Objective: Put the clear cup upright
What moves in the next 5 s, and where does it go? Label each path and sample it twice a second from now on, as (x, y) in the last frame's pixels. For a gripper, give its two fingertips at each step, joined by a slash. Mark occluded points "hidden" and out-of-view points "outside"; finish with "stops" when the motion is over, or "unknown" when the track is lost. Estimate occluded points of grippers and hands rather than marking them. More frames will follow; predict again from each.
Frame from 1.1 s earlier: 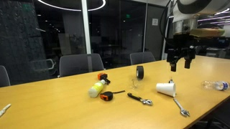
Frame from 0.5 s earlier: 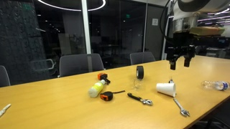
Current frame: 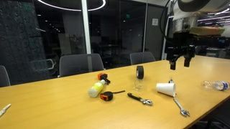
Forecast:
clear plastic cup: (138, 84) (139, 85) (139, 85) (139, 85) (139, 85) (139, 84) (140, 83) (141, 82) (140, 81) (139, 80) (141, 80)
gripper: (186, 66)/(174, 69) (186, 67)/(174, 70) (179, 65)/(167, 68) (162, 67)/(151, 72) (153, 76)/(142, 82) (151, 79)/(141, 85) (149, 77)/(140, 82) (147, 78)/(143, 81) (145, 79)/(144, 80) (145, 80)/(144, 81) (148, 79)/(147, 79)

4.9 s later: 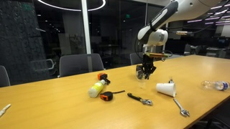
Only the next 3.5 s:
clear plastic cup: (142, 80) (141, 82) (140, 83) stops
gripper: (148, 79)/(146, 79) (148, 82)/(146, 82) (146, 84)/(145, 84) (147, 84)/(145, 84) (150, 83)/(141, 82) (150, 78)/(139, 77) (153, 59)/(142, 60) (163, 47)/(150, 50)

